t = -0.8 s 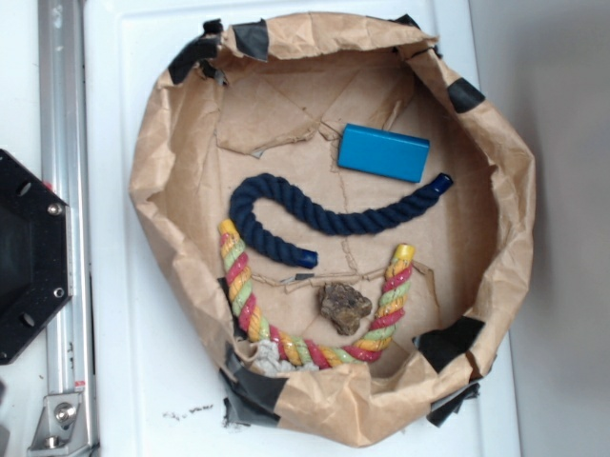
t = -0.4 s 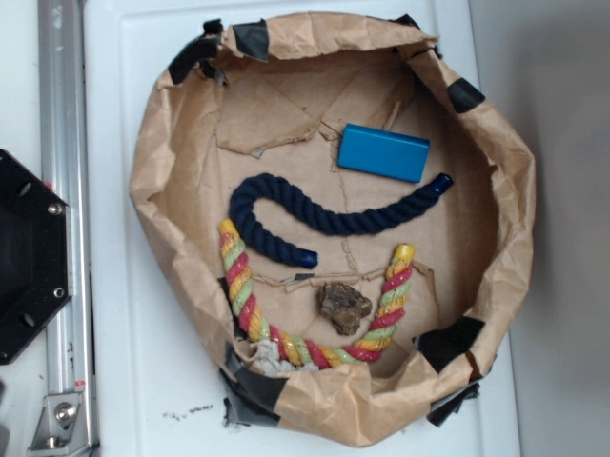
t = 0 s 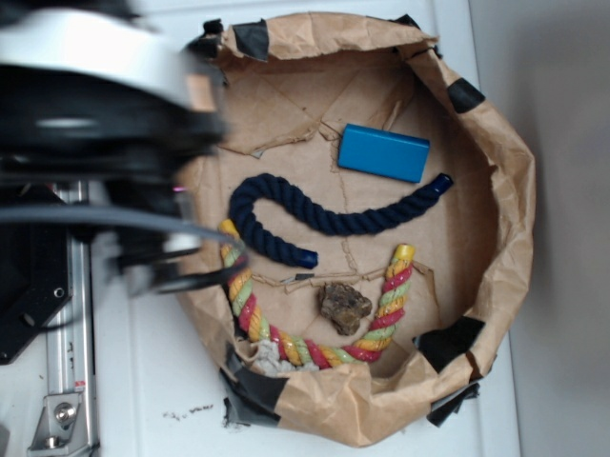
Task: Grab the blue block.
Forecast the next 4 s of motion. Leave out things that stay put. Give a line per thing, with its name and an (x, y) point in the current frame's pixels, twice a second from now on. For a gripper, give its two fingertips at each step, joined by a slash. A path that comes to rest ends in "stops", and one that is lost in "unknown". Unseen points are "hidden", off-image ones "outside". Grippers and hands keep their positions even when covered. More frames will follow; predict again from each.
blue rectangular block: (383, 153) hidden hidden hidden (381, 165) (384, 164) (367, 162) (346, 160) (321, 158)
navy blue rope: (322, 218) (322, 218) (324, 224) (325, 230) stops
black robot gripper: (181, 211)/(198, 95) (345, 199)/(359, 102) (367, 197)/(380, 107) (360, 196)/(372, 116) (374, 190)/(384, 131) (386, 188)/(394, 137) (371, 187)/(378, 136) (350, 185)/(355, 134) (331, 186)/(335, 129)

